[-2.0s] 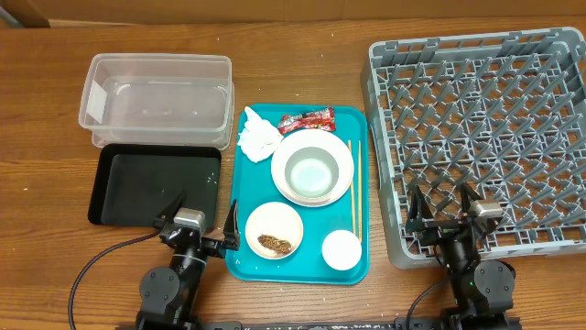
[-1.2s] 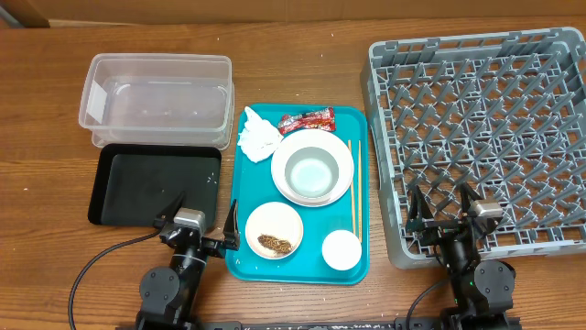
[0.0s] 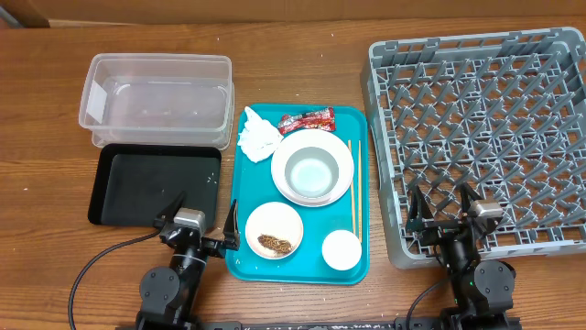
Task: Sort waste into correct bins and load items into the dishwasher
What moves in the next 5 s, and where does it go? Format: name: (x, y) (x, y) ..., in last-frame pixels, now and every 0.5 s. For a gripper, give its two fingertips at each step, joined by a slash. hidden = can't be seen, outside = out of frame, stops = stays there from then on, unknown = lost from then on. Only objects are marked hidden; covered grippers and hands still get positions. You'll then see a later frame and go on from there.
small pinkish-white bowl: (274, 230) (274, 230) (274, 230) (274, 230) (274, 230) (274, 230) (274, 230) (274, 230) (273, 228) (270, 222) (224, 199)
brown food scrap: (275, 244) (275, 244) (275, 244) (275, 244) (275, 244) hidden hidden hidden (274, 242) (271, 237) (218, 214)
white rice: (274, 229) (274, 229) (274, 229) (274, 229) (274, 229) hidden hidden hidden (273, 227) (270, 223) (223, 202)
robot's left gripper: (187, 192)/(234, 201) (187, 191)/(235, 201) (202, 183)/(242, 201) (189, 181)/(238, 195) (265, 192)/(300, 202) (277, 217)/(310, 225) (296, 217)/(315, 221) (290, 219)/(304, 220) (296, 224)/(299, 225) (293, 227)/(293, 227) (246, 187)/(246, 186)
robot's right gripper: (415, 186)/(460, 184) (412, 188)/(456, 183) (393, 199)/(428, 185) (398, 179)/(437, 182) (385, 169)/(424, 177) (393, 180)/(427, 187) (394, 186)/(429, 193) (398, 188)/(434, 196) stops

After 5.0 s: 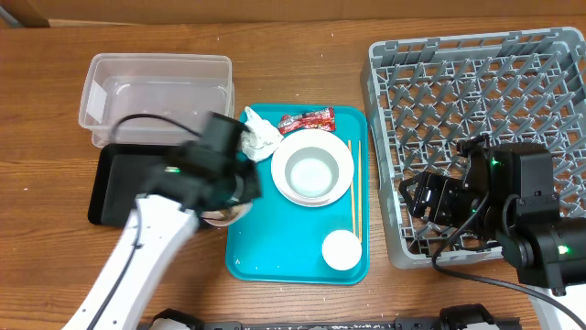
small pinkish-white bowl: (224, 199) (194, 175) (185, 172) (174, 167) (181, 167) (244, 188) (262, 209) (265, 214) stops
brown food scrap: (218, 214) (188, 193) (181, 205) (182, 206) (182, 206) hidden (182, 206) (182, 206) hidden hidden hidden
white rice: (223, 202) (190, 186) (186, 197) (181, 195) stops
robot's left gripper: (246, 187)/(246, 186) (199, 166)/(199, 166) (180, 169)/(180, 169) (169, 167)/(169, 167) (169, 166)/(169, 166) (252, 196)/(252, 197) (289, 229)/(290, 230) (274, 205)/(305, 218) (251, 137)/(284, 142) (264, 138)/(271, 139) (267, 116)/(267, 116)

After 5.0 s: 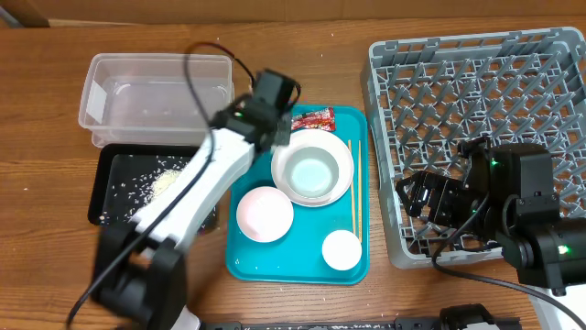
red snack wrapper: (307, 120) (307, 120) (307, 120) (307, 120) (307, 120) (252, 119) (194, 118) (175, 103) (172, 93) stops
robot's left gripper: (267, 122)/(267, 123) (179, 100)/(196, 96) (265, 76)/(298, 88) (307, 104)/(329, 118) (317, 115)/(317, 115) (277, 63)/(277, 63) (164, 76)/(175, 74) (137, 103)/(196, 98) (122, 153)/(186, 148) (129, 150)/(191, 146) (116, 145)/(181, 140)
robot's right gripper: (398, 187)/(441, 198) (398, 187)/(441, 198) (398, 187)/(441, 198) (398, 187)/(440, 198) (395, 185)/(436, 198) (402, 192)/(443, 201) (397, 200)/(436, 208) (407, 179)/(453, 183) (412, 169)/(461, 172) (408, 166)/(456, 171) (399, 164)/(444, 171)

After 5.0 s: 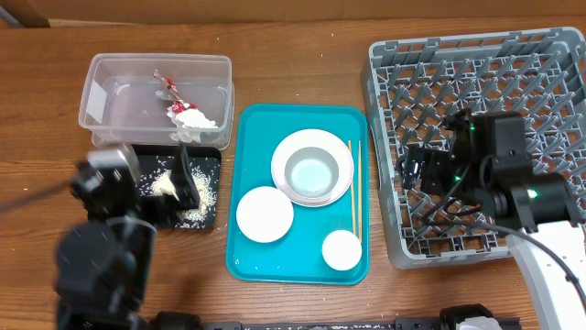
robot's left gripper: (119, 151)/(184, 147) (156, 191)/(208, 191) (179, 193)/(226, 197) (180, 193)/(227, 197) (180, 193)/(227, 197) (180, 193)/(227, 197) (180, 193)/(227, 197) (179, 192)/(226, 197) (211, 190)/(249, 207) (211, 186)/(254, 199) (300, 224)/(333, 246)
robot's right gripper: (398, 164)/(444, 171) (392, 166)/(437, 174) (392, 166)/(437, 174) (392, 166)/(437, 174) (372, 164)/(410, 171) (358, 226)/(397, 225) (352, 243)/(385, 245) (352, 238)/(387, 240) (355, 236)/(391, 237) (353, 222)/(393, 227) (402, 180)/(447, 201)

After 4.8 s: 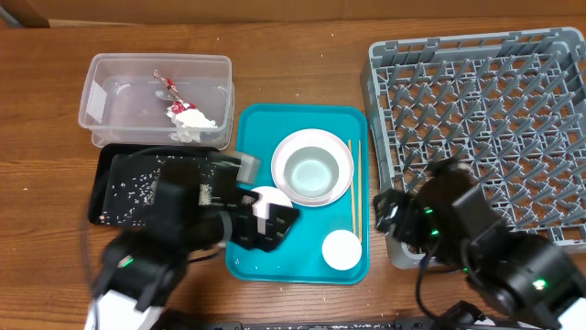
white cup: (342, 249) (342, 249) (339, 250) (317, 190) (322, 168) (341, 163) (331, 194) (318, 218) stops
robot's left gripper: (264, 200)/(301, 215) (324, 233)/(344, 246) (323, 238)/(323, 239) (284, 161)/(284, 161) (298, 170)/(298, 170) (293, 165)/(297, 167) (223, 170)/(252, 180) (195, 184)/(233, 192) (291, 199)/(317, 213) (298, 209)/(315, 216) (296, 195)/(326, 206)
robot's right gripper: (377, 200)/(420, 214) (411, 180)/(458, 203) (412, 186)/(460, 209) (354, 194)/(396, 183) (317, 209)/(337, 182) (326, 205)/(343, 185) (423, 197)/(459, 208) (407, 181)/(446, 192) (398, 184)/(437, 192) (399, 190)/(438, 198) (399, 190)/(438, 198)

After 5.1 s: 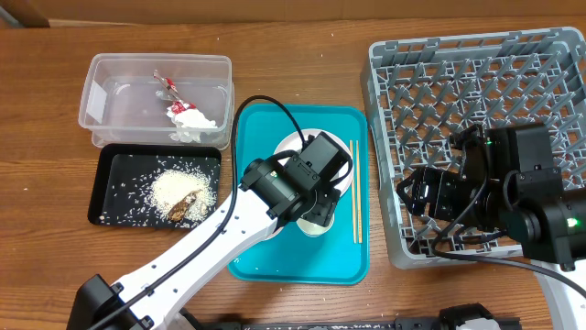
white cup: (315, 217) (319, 219) (309, 189) (305, 175) (312, 181) (306, 186) (400, 184) (431, 196) (430, 208) (419, 210) (418, 209)
robot's left gripper: (294, 194)/(325, 205) (301, 211)/(308, 214) (291, 185)/(291, 185) (280, 162)/(280, 162) (294, 170)/(294, 171) (296, 171)/(296, 173) (285, 168)/(301, 173) (283, 172)/(305, 177) (241, 177)/(281, 184) (147, 223)/(202, 210) (153, 223)/(204, 206)
robot's right gripper: (399, 190)/(438, 198) (399, 192)/(438, 201) (396, 191)/(435, 197) (358, 191)/(375, 166) (349, 204)/(351, 173) (313, 201)/(319, 181) (390, 187)/(415, 187) (440, 199)/(467, 213) (420, 193)/(456, 209) (421, 168)/(460, 182) (413, 190)/(453, 195)

